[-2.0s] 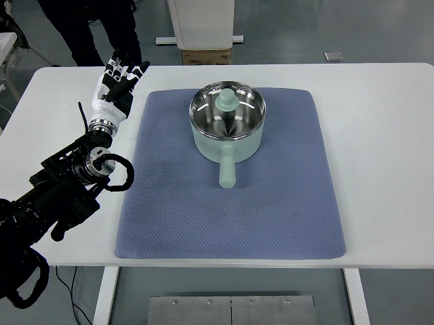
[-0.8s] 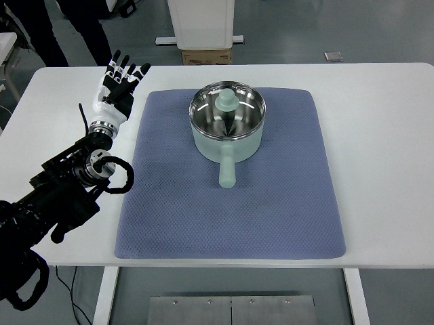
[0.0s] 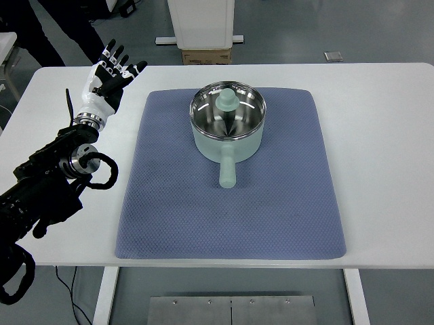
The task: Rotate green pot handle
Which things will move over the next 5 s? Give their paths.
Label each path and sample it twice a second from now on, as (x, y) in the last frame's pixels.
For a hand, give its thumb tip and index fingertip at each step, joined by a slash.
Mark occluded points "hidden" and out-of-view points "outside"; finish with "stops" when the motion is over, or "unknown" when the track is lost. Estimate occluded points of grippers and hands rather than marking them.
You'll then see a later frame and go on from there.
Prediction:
black and white robot hand: (145, 63)/(113, 41) (149, 59)/(120, 21) (152, 38)/(126, 0) (175, 43)/(161, 0) (199, 69)/(214, 5) (219, 107)/(266, 41) (219, 140)/(284, 95) (212, 159)/(284, 133) (210, 170)/(283, 154) (199, 181)/(270, 176) (193, 194)/(261, 193)

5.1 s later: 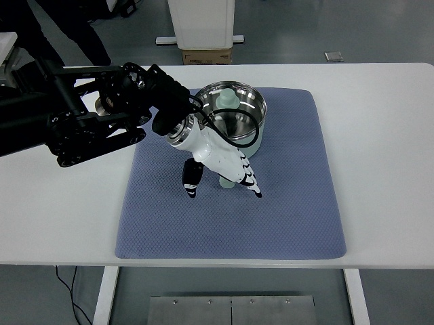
green pot with lid: (227, 127) (227, 127) (227, 127) (225, 127) (221, 127) (215, 126) (211, 125) (208, 123) (207, 120) stops
black and white robot hand: (193, 197)/(260, 196) (197, 206)/(264, 206) (193, 201)/(258, 205) (182, 196)/(246, 199) (168, 191)/(232, 194) (151, 186)/(215, 187) (134, 182)/(197, 181) (118, 175)/(180, 173) (110, 164)/(172, 158) (109, 162)/(171, 153) (125, 157)/(191, 138)

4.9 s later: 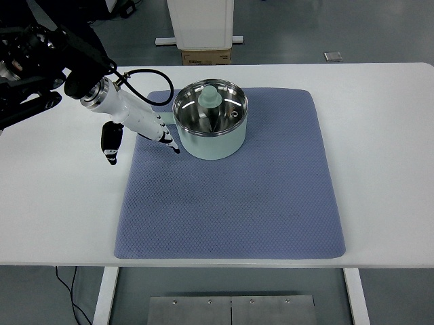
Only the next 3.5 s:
black and white robot hand: (113, 164)/(179, 152) (166, 130)/(234, 84) (198, 29)/(204, 1) (169, 0)/(139, 0) (145, 5)/(111, 0) (146, 30)/(106, 8) (145, 48)/(107, 32) (138, 54)/(98, 43)

